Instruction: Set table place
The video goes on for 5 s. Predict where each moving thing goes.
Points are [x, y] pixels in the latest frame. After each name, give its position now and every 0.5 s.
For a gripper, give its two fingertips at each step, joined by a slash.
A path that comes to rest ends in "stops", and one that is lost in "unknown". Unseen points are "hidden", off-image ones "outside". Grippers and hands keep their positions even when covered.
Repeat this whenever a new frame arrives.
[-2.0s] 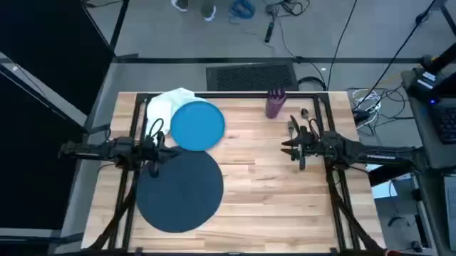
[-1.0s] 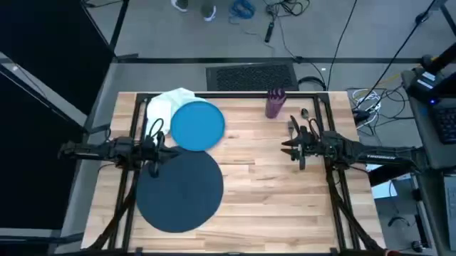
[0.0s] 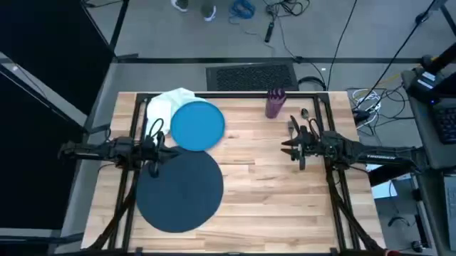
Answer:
dark round placemat: [180, 189] [180, 189] [180, 189] [180, 189] [180, 189] [180, 189] [182, 191] [195, 198] [206, 201] stops
left gripper: [181, 151]/[181, 154] [177, 144]/[177, 146] [157, 122]/[157, 124] [161, 109]/[161, 111] [167, 107]/[168, 110] [181, 147]/[180, 150] [179, 172]/[178, 174] [190, 181]/[188, 183] [200, 185]/[199, 187] stops
right gripper: [281, 144]/[280, 149] [281, 138]/[281, 144] [291, 123]/[291, 129] [267, 115]/[266, 122] [243, 115]/[241, 123] [221, 149]/[220, 156] [220, 164]/[220, 172] [221, 163]/[222, 170] [227, 167]/[229, 174] [232, 173]/[235, 178] [233, 176]/[236, 182]

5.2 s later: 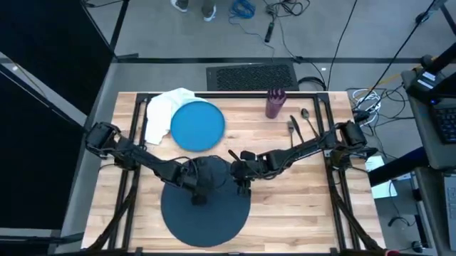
dark round placemat: [205, 201] [205, 201] [209, 202] [214, 202] [220, 203] [226, 203] stops
left gripper: [200, 188]/[199, 190] [191, 191]/[190, 193] [198, 193]/[197, 195] [205, 192]/[204, 194] [212, 192]/[211, 194] [215, 186]/[214, 189] [202, 158]/[200, 161] [188, 129]/[186, 133] [176, 118]/[176, 127] [171, 123]/[172, 133] [170, 127]/[172, 135]
right gripper: [233, 178]/[236, 183] [233, 178]/[236, 183] [233, 178]/[236, 183] [234, 178]/[237, 183] [236, 178]/[238, 183] [239, 175]/[241, 181] [243, 161]/[244, 167] [248, 147]/[247, 153] [249, 149]/[249, 155] [251, 162]/[251, 169] [251, 165]/[252, 172]

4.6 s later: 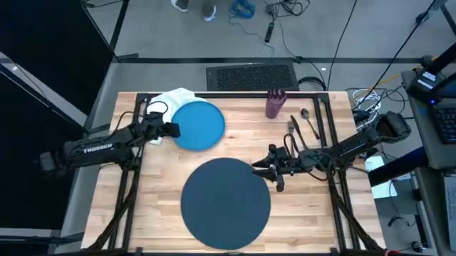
blue plate: [197, 126] [197, 126] [197, 125] [198, 124] [199, 124] [202, 132] [212, 135] [211, 160] [211, 185] [217, 202] [221, 209]
left gripper: [170, 124]/[171, 134] [170, 127]/[172, 135] [171, 131]/[173, 137] [172, 133]/[175, 138] [175, 133]/[177, 137] [180, 134]/[181, 137] [188, 127]/[188, 130] [192, 141]/[191, 143] [193, 161]/[192, 163] [202, 176]/[200, 178] [207, 182]/[205, 184]
right gripper: [251, 165]/[252, 172] [251, 165]/[252, 172] [251, 165]/[252, 173] [251, 166]/[252, 174] [251, 166]/[252, 174] [251, 166]/[252, 174] [251, 167]/[253, 175] [252, 169]/[253, 176] [256, 166]/[258, 174] [258, 167]/[260, 175] [259, 168]/[261, 177]

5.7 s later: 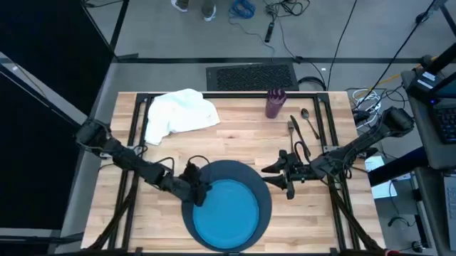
white cloth napkin: [180, 114] [180, 114] [180, 114] [180, 114] [181, 114] [181, 114] [186, 121] [193, 132] [200, 142] stops
left gripper: [212, 186]/[210, 189] [213, 184]/[207, 193] [208, 154]/[208, 161] [202, 135]/[206, 140] [192, 132]/[197, 135] [183, 128]/[189, 131] [184, 131]/[190, 133] [193, 138]/[196, 139] [201, 144]/[203, 146] [195, 132]/[203, 128] [195, 131]/[202, 127]
right gripper: [261, 171]/[262, 178] [261, 171]/[262, 178] [259, 162]/[259, 170] [253, 155]/[252, 163] [239, 151]/[239, 159] [226, 148]/[226, 155] [222, 144]/[222, 151] [225, 141]/[224, 147] [228, 137]/[226, 144] stops

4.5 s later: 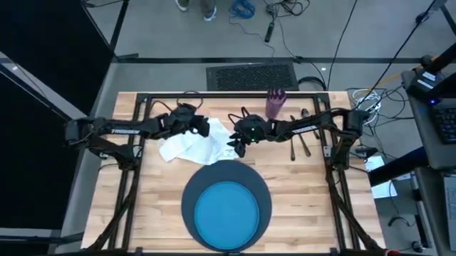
white cloth napkin: [200, 142] [200, 142] [200, 142] [200, 142] [201, 141] [201, 140] [202, 139] [206, 135] [214, 125] [221, 114] [225, 111]
left gripper: [195, 132]/[203, 128] [195, 131]/[202, 127] [197, 132]/[204, 129] [202, 132]/[206, 129] [206, 131]/[209, 130] [209, 130]/[210, 129] [209, 129]/[211, 129] [211, 123]/[213, 123] [216, 109]/[218, 109] [221, 94]/[222, 95] [222, 86]/[223, 88]
right gripper: [228, 137]/[227, 144] [229, 140]/[227, 146] [229, 142]/[227, 148] [228, 141]/[227, 148] [228, 141]/[226, 147] [224, 139]/[222, 146] [218, 142]/[216, 148] [216, 142]/[215, 145] [219, 128]/[219, 131] [222, 115]/[223, 117] [224, 108]/[224, 110]

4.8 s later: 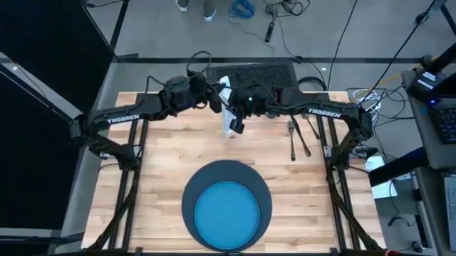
white cloth napkin: [226, 108] [225, 114] [224, 121] [223, 124] [221, 115] [218, 113] [213, 122] [208, 131] [224, 134] [217, 137] [217, 137]
left gripper: [224, 85]/[225, 87] [219, 88]/[220, 90] [214, 92]/[215, 94] [210, 93]/[211, 95] [210, 86]/[210, 88] [209, 84]/[209, 86] [208, 91]/[208, 94] [206, 99]/[206, 101] [215, 100]/[215, 102] [207, 117]/[207, 119] [207, 122]/[206, 127]
right gripper: [224, 107]/[225, 109] [223, 109]/[223, 111] [221, 112]/[222, 114] [220, 112]/[221, 114] [225, 101]/[226, 104] [226, 98]/[227, 100] [223, 106]/[223, 108] [219, 113]/[219, 115] [229, 117]/[229, 119] [228, 131]/[229, 133] [227, 131]/[228, 134]

